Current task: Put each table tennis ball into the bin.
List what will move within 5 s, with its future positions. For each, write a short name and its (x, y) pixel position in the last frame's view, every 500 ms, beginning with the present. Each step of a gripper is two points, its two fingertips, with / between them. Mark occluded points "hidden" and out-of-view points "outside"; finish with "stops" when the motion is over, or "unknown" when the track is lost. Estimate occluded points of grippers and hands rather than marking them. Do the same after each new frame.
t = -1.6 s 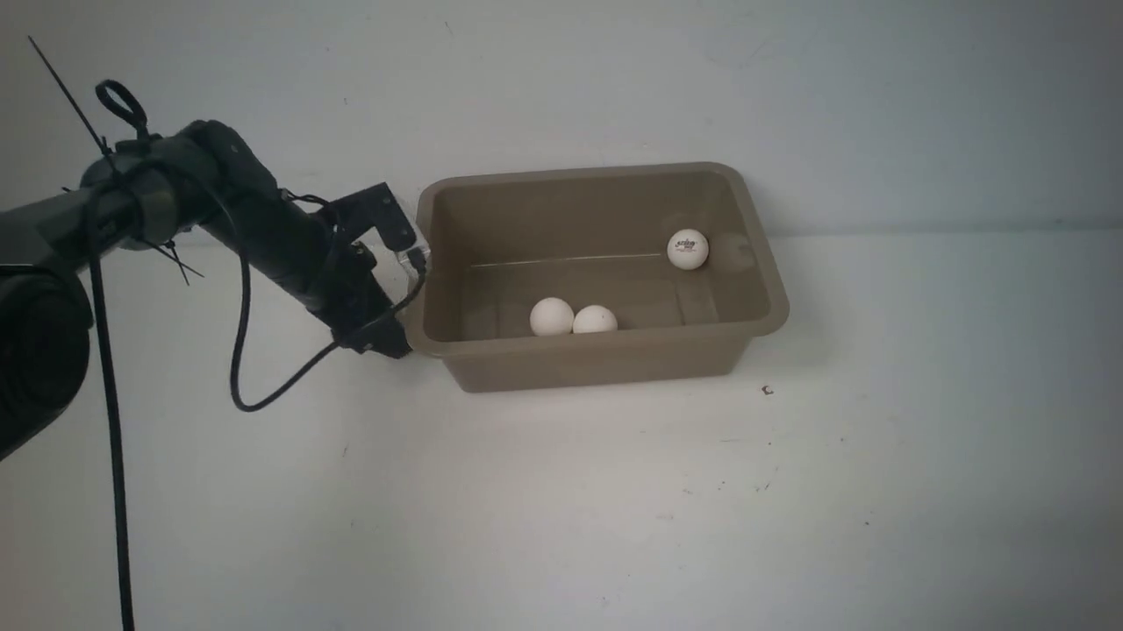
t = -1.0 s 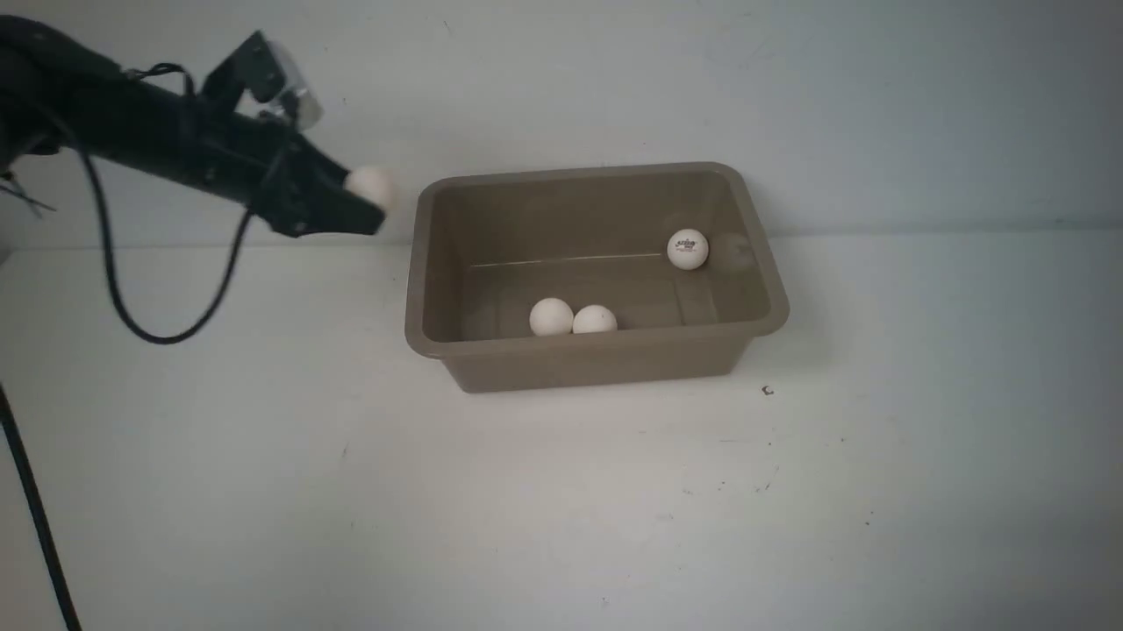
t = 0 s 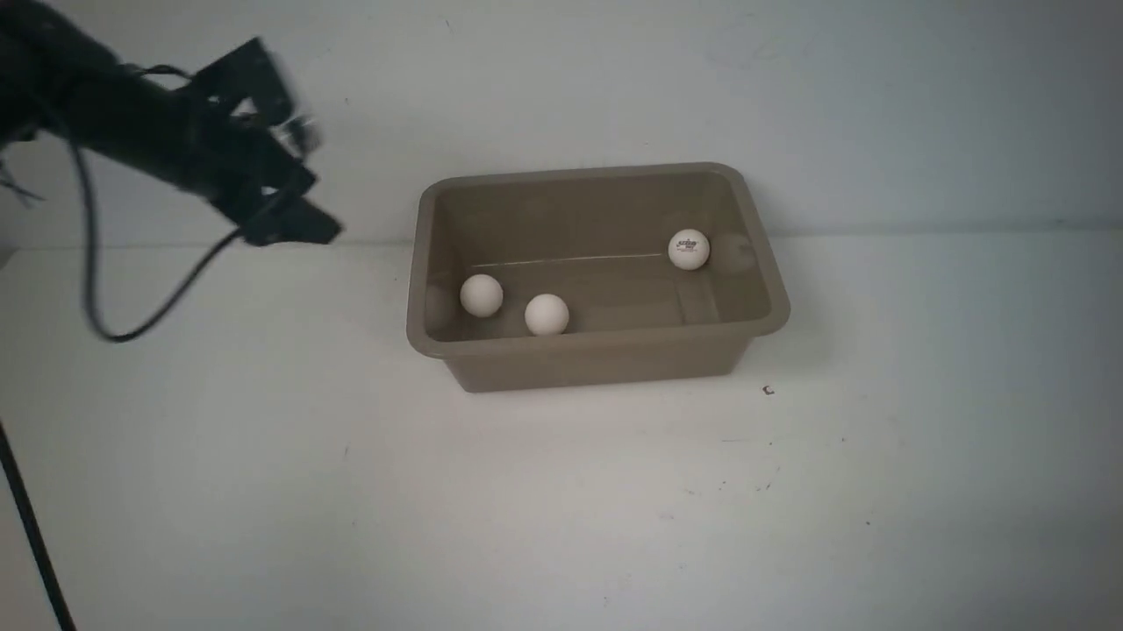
white table tennis ball: (481, 294) (483, 314) (484, 328) (485, 321) (486, 313) (482, 318) (477, 326) (479, 323) (484, 317) stops
white table tennis ball: hidden hidden hidden hidden (458, 195) (509, 244) (573, 306) (602, 319) (603, 300) (596, 285) (596, 279)
white table tennis ball: (546, 315) (549, 315) (551, 314) (551, 314) (551, 314) (585, 293) (628, 266) (642, 258) (635, 259) stops
robot's left gripper: (298, 192)/(316, 235) (372, 260)/(383, 302) (414, 248)/(429, 290) (379, 254)/(391, 280) (410, 175)/(419, 202) (482, 208)/(505, 253) outside outside outside/(530, 1) outside/(336, 18) outside

